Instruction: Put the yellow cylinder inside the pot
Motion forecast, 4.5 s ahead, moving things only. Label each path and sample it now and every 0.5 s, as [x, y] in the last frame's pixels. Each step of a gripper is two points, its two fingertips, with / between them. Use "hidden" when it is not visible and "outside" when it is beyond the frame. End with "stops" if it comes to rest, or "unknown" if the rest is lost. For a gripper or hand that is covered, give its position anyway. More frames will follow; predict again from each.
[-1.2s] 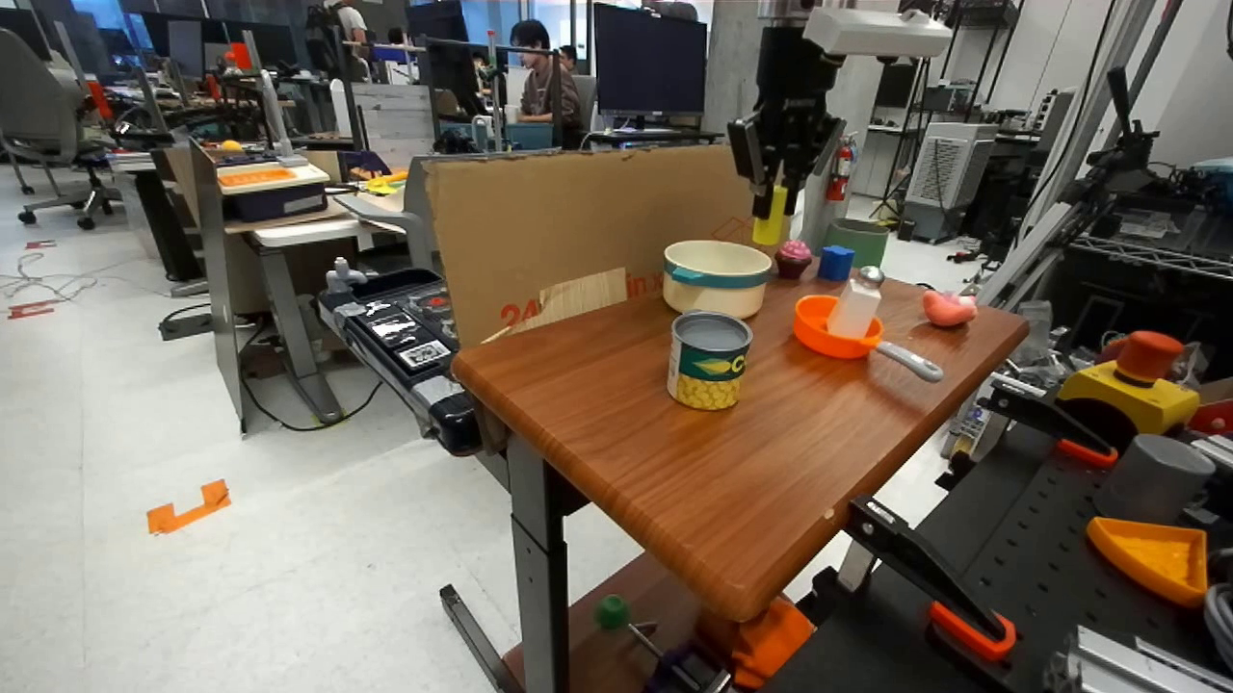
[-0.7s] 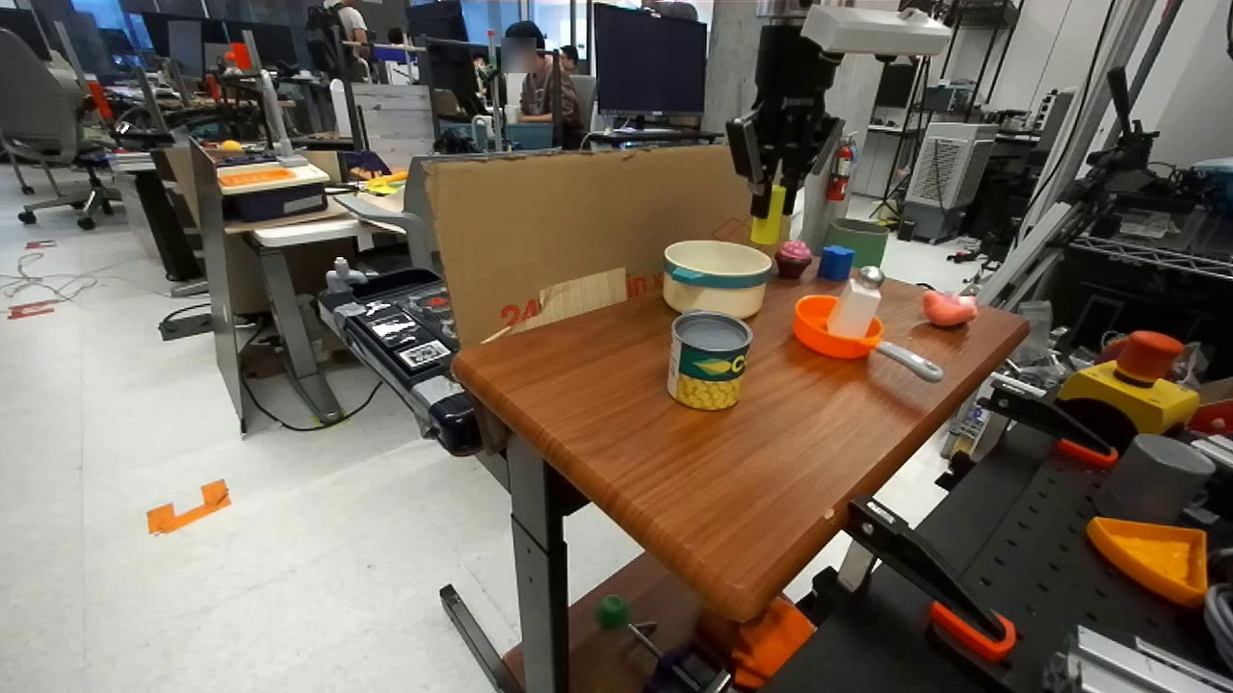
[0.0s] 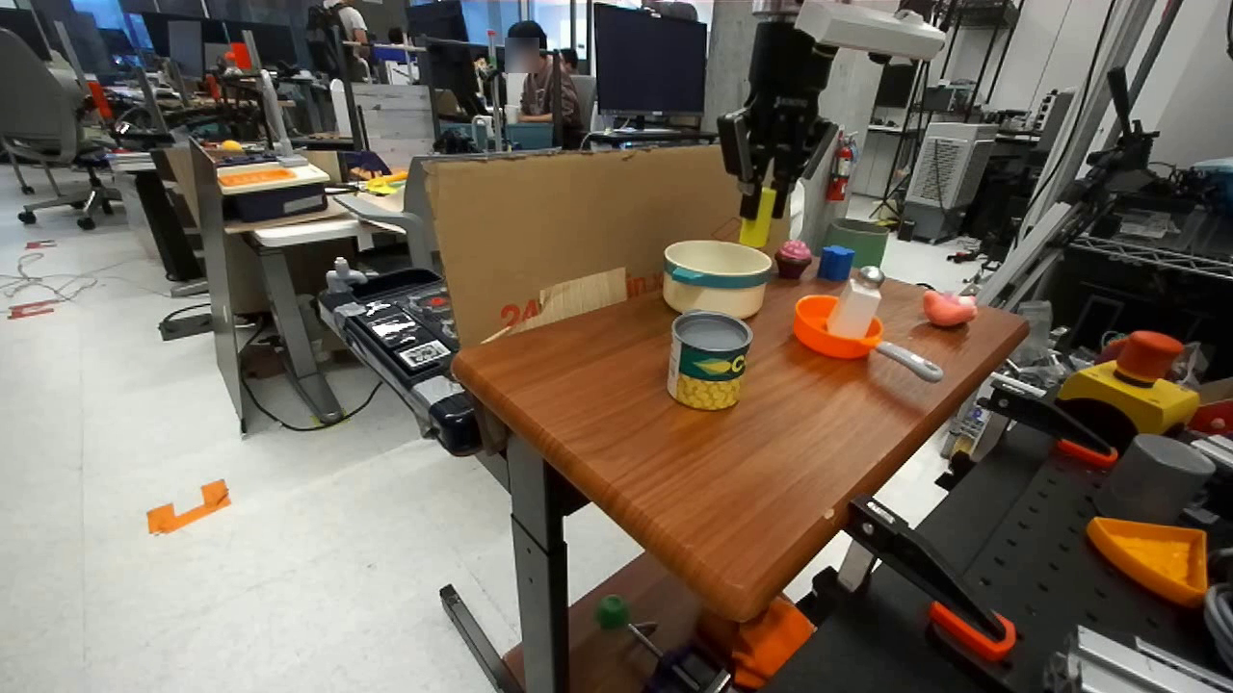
yellow cylinder: [757, 218] [726, 246] [696, 275] stops
gripper: [772, 217]/[750, 218] [787, 215]/[748, 218] [801, 205]/[740, 208] [803, 202]/[743, 206] [852, 174]/[788, 185] [923, 115]/[852, 121] [1038, 51]/[966, 57] outside outside outside

